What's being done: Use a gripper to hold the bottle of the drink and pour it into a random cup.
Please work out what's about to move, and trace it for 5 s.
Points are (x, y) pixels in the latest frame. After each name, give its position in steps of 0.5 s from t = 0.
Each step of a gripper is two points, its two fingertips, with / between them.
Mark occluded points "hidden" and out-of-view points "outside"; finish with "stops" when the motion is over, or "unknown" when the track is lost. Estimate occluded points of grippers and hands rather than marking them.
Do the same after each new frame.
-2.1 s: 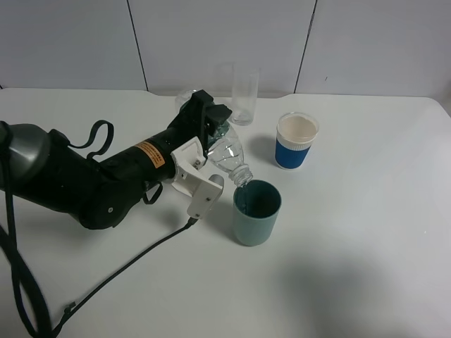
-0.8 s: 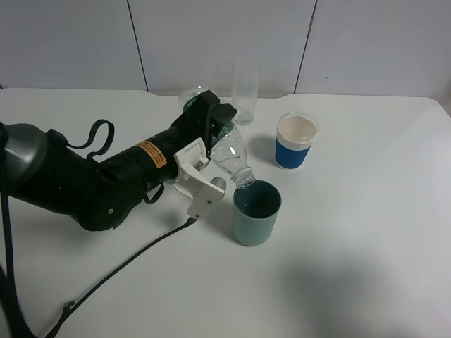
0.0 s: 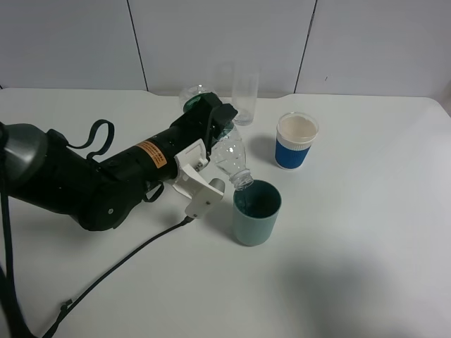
clear plastic bottle with green label: (215, 132) (215, 132) (214, 131) (214, 127) (207, 112) (191, 91) (149, 72) (132, 79) (126, 97) (120, 115) (122, 123)
black robot gripper: (236, 111)/(203, 135) (237, 112)/(202, 134) (237, 113)/(202, 132) (236, 108)/(201, 129) (222, 91)/(198, 120) (198, 72)/(188, 107) (173, 74)/(138, 81) (159, 86)/(119, 84) (151, 103)/(114, 101) (143, 120)/(108, 118) (145, 129)/(110, 126)

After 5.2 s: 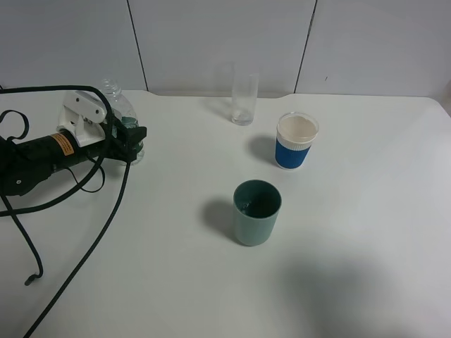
black robot gripper: (146, 132)/(111, 129) (146, 132)/(111, 129) (146, 133)/(111, 130) (147, 133)/(112, 131) (150, 134)/(108, 130) (154, 126)/(99, 120) (121, 114)/(61, 109) (84, 104)/(20, 100) outside outside outside

